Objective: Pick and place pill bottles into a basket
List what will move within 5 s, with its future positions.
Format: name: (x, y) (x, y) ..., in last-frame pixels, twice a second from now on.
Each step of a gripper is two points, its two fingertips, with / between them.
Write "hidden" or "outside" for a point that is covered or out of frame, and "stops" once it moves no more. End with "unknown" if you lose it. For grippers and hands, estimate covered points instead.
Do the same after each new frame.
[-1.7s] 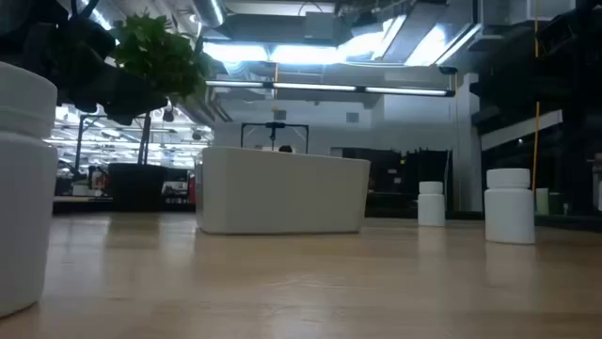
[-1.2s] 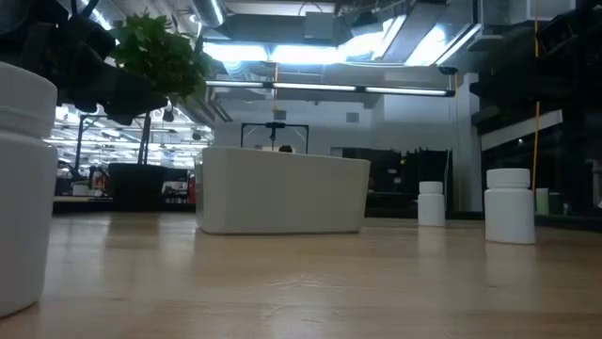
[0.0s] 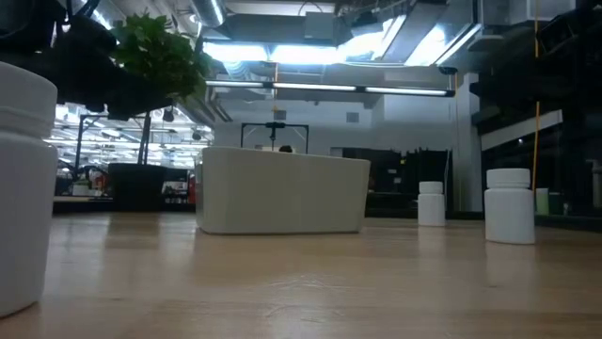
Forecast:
white pill bottle: (432, 203) (432, 203) (432, 203) (432, 203) (432, 203) (432, 203) (432, 203) (432, 203) (432, 203) (432, 203) (402, 188)
robot's left gripper: (172, 102)/(164, 91) (170, 82)/(174, 68) (163, 80)/(169, 57) (152, 15)/outside outside (265, 2)/outside (265, 43)/(271, 30) (263, 47)/(270, 35) stops
robot's right gripper: (491, 71)/(469, 86) (489, 73)/(469, 80) (478, 25)/(465, 55) outside/(457, 12) outside outside (420, 38)/(429, 56) (427, 135)/(445, 149) (420, 180)/(437, 186) (422, 191)/(436, 194) (415, 175)/(422, 179)

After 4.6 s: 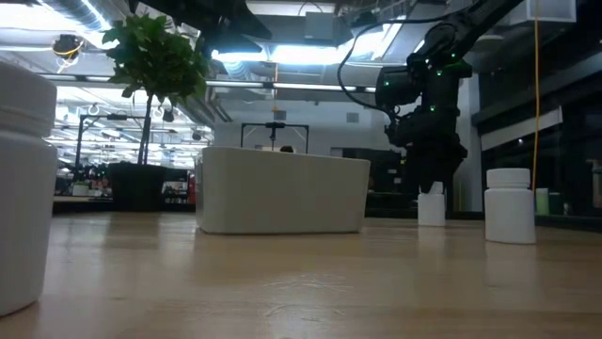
white pill bottle: (432, 203) (395, 184) (358, 164) (322, 144) hidden hidden hidden hidden hidden hidden hidden
robot's left gripper: (261, 49)/(270, 36) (261, 50)/(269, 38) (247, 66)/(258, 61) (249, 64)/(259, 59) (251, 66)/(260, 58) (251, 66)/(260, 58) (251, 66)/(260, 58) (251, 66)/(260, 58) (254, 67)/(260, 57) (223, 120)/(231, 113) (228, 168)/(241, 163)
robot's right gripper: (423, 191)/(435, 194) (405, 157)/(412, 162) (342, 43)/(345, 54) (320, 132)/(324, 138) (303, 163)/(310, 167) (313, 166)/(319, 170) (308, 164)/(319, 171) (301, 138)/(314, 151) (296, 32)/(308, 43) outside outside

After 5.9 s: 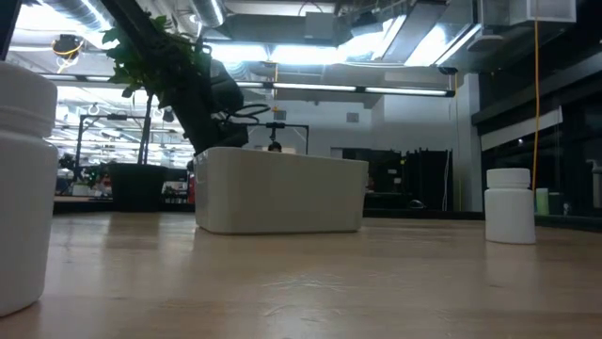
robot's left gripper: (229, 194)/(245, 190) (233, 192)/(240, 190) (258, 166)/(263, 163) (295, 105)/(298, 99) (276, 102)/(280, 96) (271, 147)/(275, 144) (278, 172)/(282, 171) (274, 183)/(280, 181) (264, 174)/(276, 169) (251, 91)/(265, 71) (233, 46)/(247, 34)
robot's right gripper: outside outside outside outside/(427, 2) outside outside outside outside outside outside outside/(464, 19)

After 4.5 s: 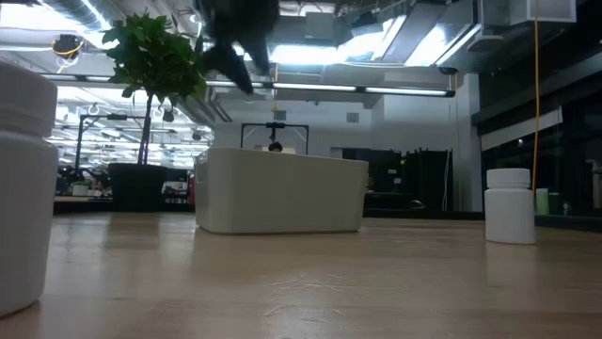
white pill bottle: (510, 206) (510, 206) (510, 206) (510, 206) (510, 206) (505, 205) (457, 158) (370, 96) (320, 120) (327, 159) hidden
robot's left gripper: (251, 91)/(265, 71) (233, 46)/(247, 34) (195, 32)/(207, 30) (184, 24)/(193, 19) (183, 25)/(193, 19) (184, 25)/(193, 20) (184, 25)/(193, 20) (189, 20)/(200, 14) stops
robot's right gripper: outside outside/(464, 19) (440, 67)/(454, 89) (456, 133)/(489, 147) (484, 167)/(520, 176) (488, 189)/(519, 195) (462, 158)/(478, 167) (356, 52)/(366, 68) (321, 109)/(328, 116) (327, 146)/(332, 149) (328, 181)/(332, 181)

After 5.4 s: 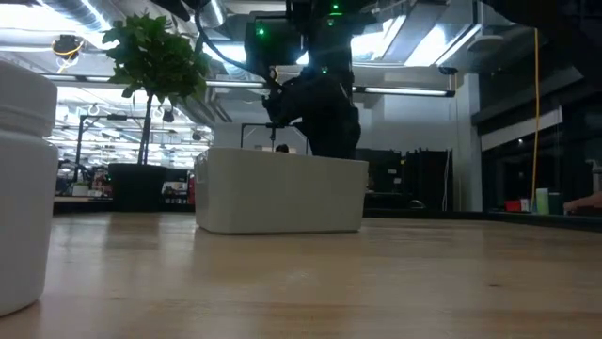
white plastic basket: (280, 191) (294, 192) stops
robot's left gripper: (190, 21)/(202, 13) (190, 20)/(201, 13) (169, 42)/(164, 21) outside outside outside outside outside outside outside outside
robot's right gripper: (324, 181)/(335, 183) (317, 119)/(333, 128) (335, 23)/(351, 26) outside outside stops

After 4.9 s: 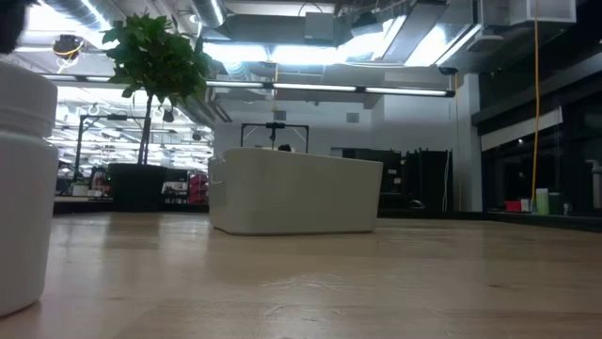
white plastic basket: (294, 192) (294, 192) (286, 191) (277, 190) (269, 190) (262, 190) stops
robot's left gripper: outside (110, 94)/(98, 68) (220, 107)/(220, 95) (222, 167)/(218, 160) (221, 201)/(214, 197) (223, 187)/(219, 179) (235, 85)/(230, 55) (239, 48)/(253, 35) (233, 60)/(254, 47) (235, 72)/(259, 62) (229, 57)/(244, 44)
robot's right gripper: outside outside outside outside outside outside outside outside/(526, 18) outside/(571, 72) outside outside

